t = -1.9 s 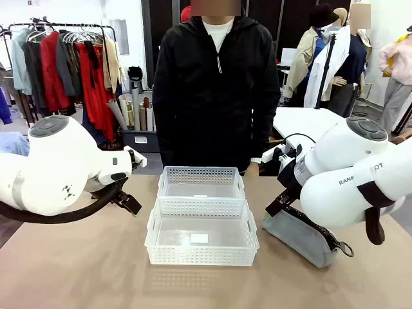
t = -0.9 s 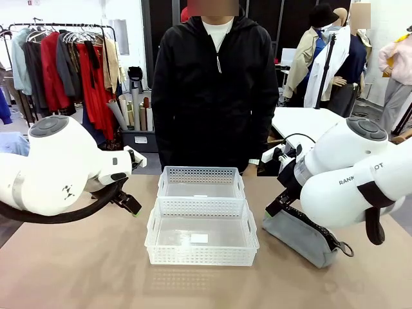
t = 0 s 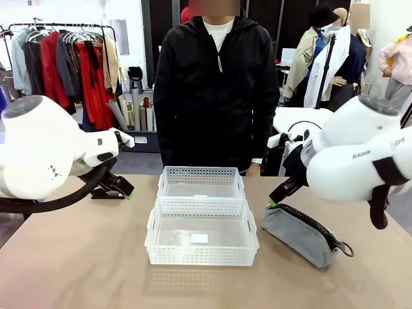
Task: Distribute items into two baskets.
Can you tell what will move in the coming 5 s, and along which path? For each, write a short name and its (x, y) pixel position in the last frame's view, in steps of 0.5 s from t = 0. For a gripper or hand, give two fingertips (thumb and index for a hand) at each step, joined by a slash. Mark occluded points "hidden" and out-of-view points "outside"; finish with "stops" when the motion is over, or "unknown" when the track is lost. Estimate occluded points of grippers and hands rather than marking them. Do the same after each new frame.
hand on the right: (246, 180)/(250, 188) (247, 180)/(251, 187) (248, 179)/(252, 187) (248, 179)/(252, 186) (248, 178)/(252, 185) (240, 135)/(238, 143) (258, 75)/(256, 80) (261, 124)/(270, 133) (263, 173)/(283, 185) stops
robot's left gripper: (130, 194)/(108, 184) (94, 173)/(75, 164) (63, 158)/(44, 152) (39, 151)/(22, 148) (32, 153)/(19, 149) (34, 148)/(20, 144) stops
robot's right gripper: (293, 189)/(272, 202) (317, 163)/(298, 172) (361, 146)/(344, 148) (397, 149)/(385, 149) (401, 150)/(395, 150) (404, 147)/(399, 148) (405, 146)/(399, 147) (405, 147)/(399, 147) (405, 147)/(400, 147) (400, 148)/(394, 149) (374, 157)/(367, 160)

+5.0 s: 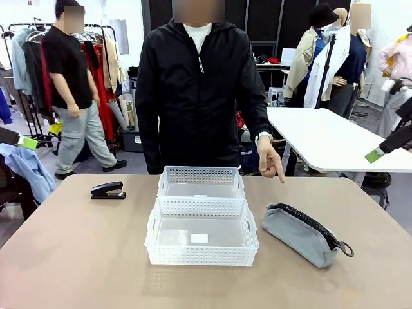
hand on the right: (263, 170)/(283, 183) (267, 169)/(286, 183) (264, 170)/(283, 183) (263, 171)/(283, 184) (262, 171)/(281, 185) (261, 171)/(280, 185) (261, 172)/(280, 186) (261, 173)/(279, 187) (259, 171)/(274, 185) (256, 168)/(260, 177) (256, 180)/(259, 187)
robot's right gripper: (374, 157)/(367, 160) (352, 166)/(343, 173) (340, 177)/(331, 187) (327, 193)/(318, 205) (320, 200)/(312, 212) (316, 210)/(309, 223) (309, 214)/(302, 227) (305, 219)/(298, 233) (303, 225)/(298, 234) (302, 231)/(301, 233) (302, 231)/(301, 232)

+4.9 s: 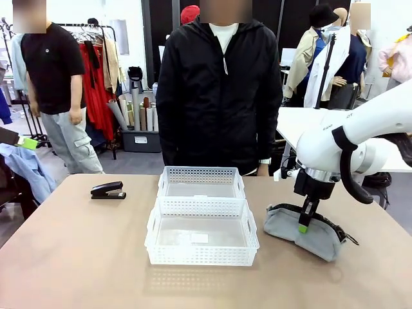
gray zippered pencil pouch: (306, 231) (308, 223) (319, 195) (325, 158) (329, 147) stops
hand on the left: outside outside outside outside outside outside (200, 137)/(194, 138) (214, 112)/(205, 112) (210, 143)/(198, 152) (208, 143)/(197, 152) (207, 144)/(195, 154)
hand on the right: (257, 180)/(260, 187) (254, 180)/(256, 188) (247, 181)/(250, 189) (246, 180)/(249, 188) (244, 180)/(248, 188) (245, 180)/(248, 188) (245, 180)/(249, 188) (243, 179)/(247, 187) (240, 178)/(244, 186) stops
robot's right gripper: (302, 231)/(301, 232) (303, 225)/(303, 226) (315, 194)/(315, 195) (320, 157)/(320, 158) (327, 146)/(326, 147) stops

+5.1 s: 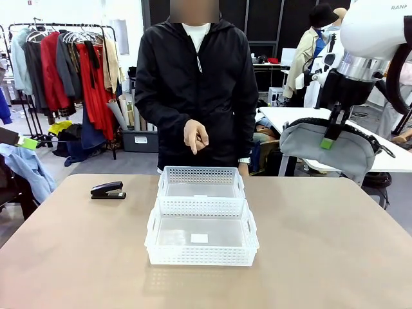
gray zippered pencil pouch: (330, 145) (328, 146) (315, 147) (299, 150) (285, 154) (271, 158) (270, 158) (318, 162) (328, 166) stops
hand on the left: (207, 144)/(195, 154) (212, 144)/(200, 154) (213, 144)/(201, 155) (214, 144)/(203, 151) (216, 135)/(208, 129) (218, 126)/(213, 108) (217, 136)/(209, 123) (215, 133)/(207, 120) (216, 132)/(209, 119) (219, 132)/(212, 120) (217, 145)/(206, 140)
hand on the right: (238, 178)/(242, 186) (240, 179)/(244, 187) (243, 180)/(247, 187) (243, 180)/(247, 187) (243, 180)/(247, 187) (243, 180)/(247, 187) (242, 180)/(246, 187) (238, 179)/(242, 187) (238, 179)/(242, 187) (242, 180)/(246, 188) (248, 181)/(252, 189)
robot's right gripper: (325, 147)/(325, 147) (325, 147)/(325, 148) (312, 148)/(312, 149) (296, 152)/(296, 152) (285, 155)/(285, 156) (269, 160)/(269, 161) (269, 160)/(269, 161) (319, 164)/(320, 165) (325, 172)/(325, 173) stops

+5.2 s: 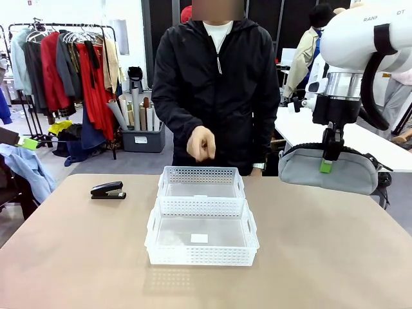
gray zippered pencil pouch: (329, 169) (329, 169) (324, 170) (318, 171) (299, 180) (277, 191) (252, 200) (231, 201) (211, 201) (208, 208) (207, 216)
hand on the left: (212, 158)/(198, 160) (211, 172)/(197, 189) (210, 169)/(195, 189) (208, 162)/(194, 181) (205, 161)/(192, 178) (207, 161)/(192, 180) (210, 162)/(194, 180) (208, 162)/(193, 180) (207, 162)/(192, 180) (205, 164)/(191, 182) (197, 165)/(185, 180)
hand on the right: (249, 182)/(252, 189) (247, 181)/(250, 189) (243, 180)/(247, 188) (239, 179)/(243, 187) (238, 179)/(241, 187) (238, 179)/(242, 187) outside outside (245, 180)/(248, 188) stops
robot's right gripper: (325, 172)/(325, 173) (325, 172)/(325, 172) (325, 172)/(325, 172) (320, 173)/(320, 174) (295, 184)/(295, 185) (274, 195)/(274, 196) (251, 203)/(251, 204) (228, 200)/(228, 202) (210, 204)/(210, 205) (206, 211)/(206, 212) (205, 219)/(205, 220)

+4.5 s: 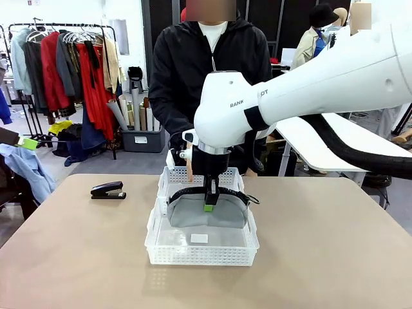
gray zippered pencil pouch: (208, 208) (207, 216) (205, 224) (204, 232) stops
hand on the left: (205, 164)/(191, 182) (197, 165)/(185, 180) (189, 166)/(179, 178) (181, 167)/(174, 176) outside outside outside outside outside outside outside
robot's right gripper: (206, 211)/(206, 212) (205, 219)/(205, 220) (203, 226)/(203, 227) (203, 228)/(203, 233) (202, 218)/(202, 233) (205, 209)/(206, 230) (207, 209)/(209, 229) (207, 209)/(209, 230) (207, 209)/(209, 230) (207, 209)/(209, 230) (224, 180)/(219, 197)

